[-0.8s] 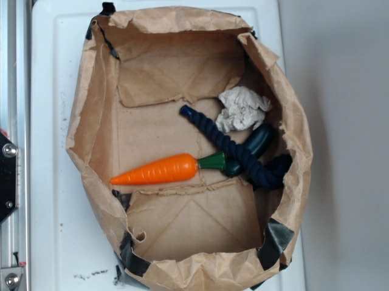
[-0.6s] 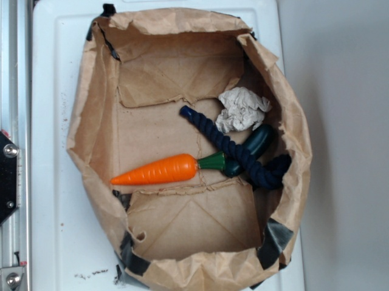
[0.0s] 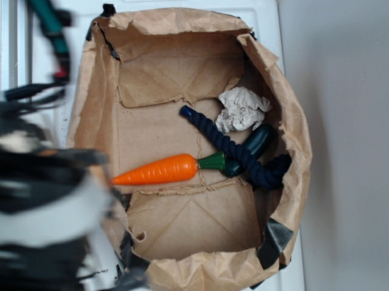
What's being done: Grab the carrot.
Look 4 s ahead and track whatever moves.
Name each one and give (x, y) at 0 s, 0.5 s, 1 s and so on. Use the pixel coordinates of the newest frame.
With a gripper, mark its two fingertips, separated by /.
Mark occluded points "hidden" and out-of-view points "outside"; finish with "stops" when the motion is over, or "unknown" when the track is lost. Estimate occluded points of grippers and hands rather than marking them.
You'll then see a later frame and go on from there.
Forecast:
orange toy carrot: (168, 169) hidden hidden hidden (168, 169) (168, 169) hidden hidden (173, 181)
black robot gripper: (70, 176)/(67, 236) (239, 152)/(236, 207) (218, 142)/(217, 194) (198, 131)/(197, 181) (181, 135)/(181, 181) (187, 140)/(187, 182) (210, 150)/(210, 177) (205, 153)/(206, 181) (200, 155)/(202, 185)

